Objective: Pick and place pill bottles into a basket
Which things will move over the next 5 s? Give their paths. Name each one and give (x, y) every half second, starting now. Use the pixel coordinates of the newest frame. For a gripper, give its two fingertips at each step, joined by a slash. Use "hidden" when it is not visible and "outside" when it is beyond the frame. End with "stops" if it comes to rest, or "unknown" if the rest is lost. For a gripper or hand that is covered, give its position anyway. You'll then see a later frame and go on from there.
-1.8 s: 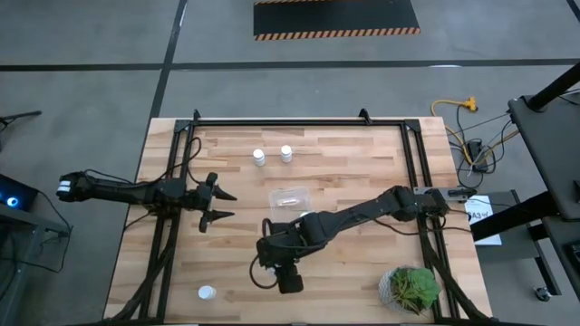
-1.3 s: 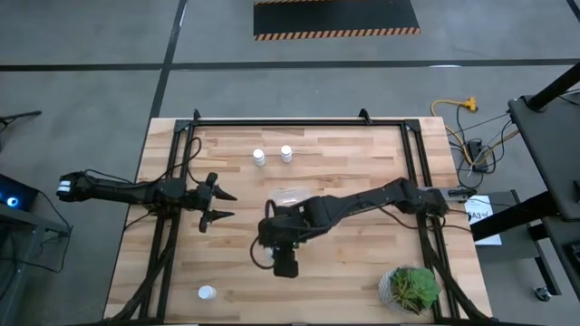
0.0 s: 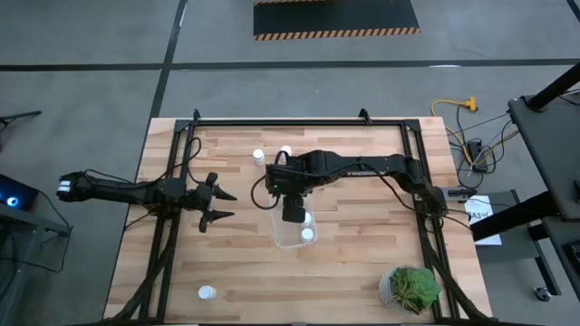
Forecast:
white pill bottle: (278, 196) (292, 193) (295, 194) (296, 197) (297, 200) (298, 202) (299, 203) (299, 203) (299, 203) hidden (299, 203)
robot's right gripper: (286, 200)/(287, 191) (291, 200)/(292, 191) (296, 199)/(297, 190) (297, 199)/(298, 191) (296, 204)/(296, 196) (296, 202)/(296, 194) (299, 203)/(300, 194) (299, 204)/(300, 193) (295, 201)/(296, 190) (274, 190)/(276, 178) (263, 172)/(265, 158)

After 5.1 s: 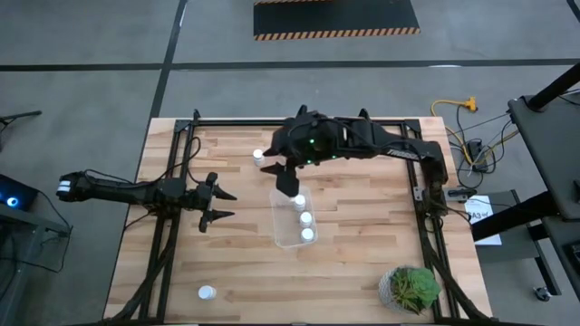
robot's right gripper: (262, 169)/(264, 155) (277, 168)/(279, 155) (307, 156)/(308, 141) (374, 138)/(372, 122) (405, 132)/(405, 116) (380, 141)/(381, 127) (397, 151)/(394, 137) (411, 168)/(406, 155) (375, 183)/(374, 171) (366, 191)/(366, 179) (364, 193)/(364, 181)

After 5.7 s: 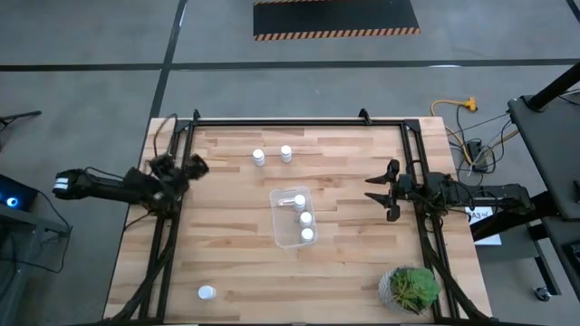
robot's left gripper: (206, 168)/(195, 177) (182, 143)/(165, 154) (225, 233)/(211, 238) (219, 251)/(214, 259) (226, 258)/(225, 264) (222, 251)/(225, 262) (200, 260)/(206, 274) (208, 280)/(215, 295) (217, 297)/(223, 312) (200, 285)/(207, 300) (187, 282)/(193, 296)

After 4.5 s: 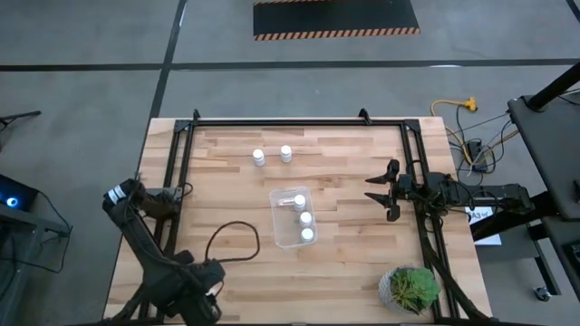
robot's left gripper: (200, 285)/(207, 300) (187, 282)/(193, 296) (182, 280)/(191, 301) (194, 283)/(202, 307) (200, 285)/(208, 308) (202, 285)/(210, 307) (200, 284)/(207, 306) (202, 287)/(208, 303) (204, 286)/(207, 294) (213, 257)/(216, 264) (243, 232)/(247, 239)

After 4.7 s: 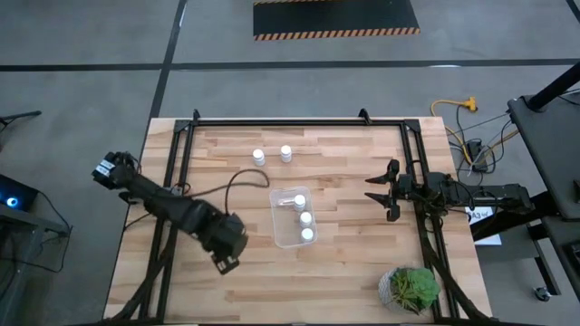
robot's left gripper: (223, 248)/(227, 255) (257, 225)/(260, 233) (277, 221)/(280, 229) (280, 218)/(282, 226) (279, 221)/(282, 229) (284, 231)/(286, 239) (279, 233)/(281, 241) (278, 229)/(283, 246) (284, 204)/(290, 221) (277, 164)/(289, 175) (266, 153)/(279, 163)

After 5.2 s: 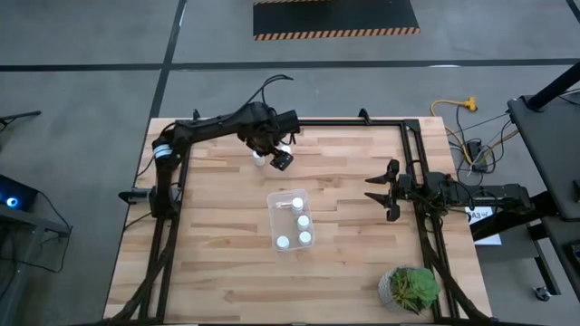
white pill bottle: (259, 158) (259, 158) (259, 158) (259, 158) (259, 158) (259, 158) (256, 158) (251, 170) (268, 195) (282, 216) hidden
robot's left gripper: (263, 151)/(276, 161) (252, 147)/(264, 157) (252, 149)/(264, 159) (255, 147)/(266, 156) (252, 152)/(263, 161) (255, 152)/(265, 159) (253, 155)/(259, 159) (252, 167)/(258, 172) (259, 196)/(265, 202) (283, 211)/(289, 217) (280, 211)/(285, 218)

